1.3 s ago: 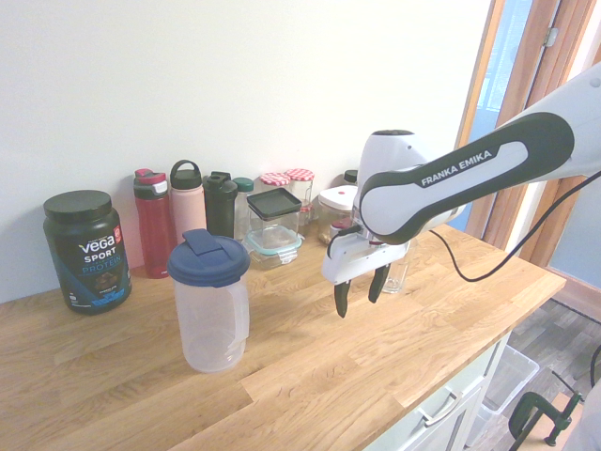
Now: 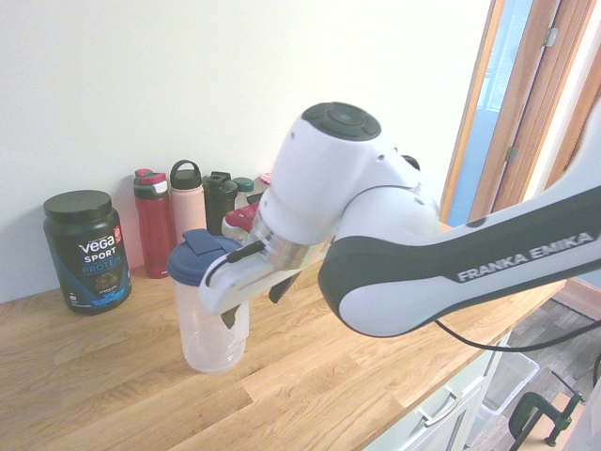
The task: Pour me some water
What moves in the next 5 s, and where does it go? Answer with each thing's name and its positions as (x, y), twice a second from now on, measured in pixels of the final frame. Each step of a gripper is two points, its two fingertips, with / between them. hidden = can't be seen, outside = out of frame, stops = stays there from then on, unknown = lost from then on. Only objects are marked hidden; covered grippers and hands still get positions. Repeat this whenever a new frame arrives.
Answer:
clear pitcher with blue lid: (211, 301) (207, 295) (204, 295) (205, 290) (205, 283) (223, 265) (310, 248) (396, 231) (460, 219) stops
robot gripper: (230, 328)/(274, 302) (204, 313)/(246, 291) (205, 314)/(239, 297) (219, 304)/(236, 295) (229, 295)/(245, 286) (250, 274)/(265, 264) (337, 248)/(346, 240) (425, 222)/(428, 216) (487, 201)/(485, 197) (479, 196)/(475, 192) (477, 193)/(472, 189)

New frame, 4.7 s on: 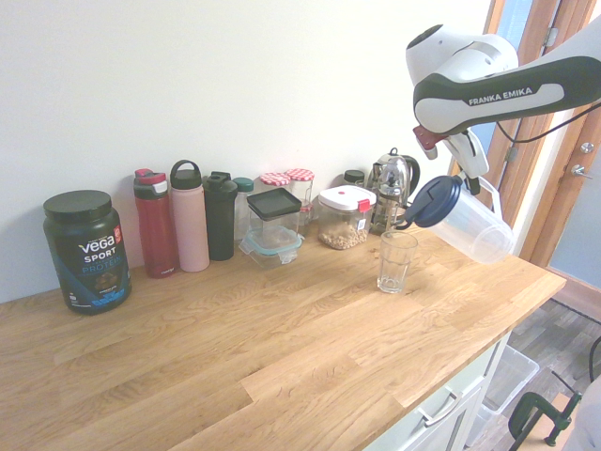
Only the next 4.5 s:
clear pitcher with blue lid: (461, 219) (465, 217) (449, 210) (456, 215) (430, 231) (363, 243) (299, 260) (239, 280) (217, 293) (210, 302)
robot gripper: (476, 194)/(471, 190) (476, 192)/(472, 188) (463, 185)/(459, 181) (483, 195)/(478, 191) (463, 218)/(460, 212) (398, 236)/(401, 230) (332, 257)/(342, 249) (267, 281)/(282, 269) (242, 300)/(258, 288) (236, 310)/(252, 298)

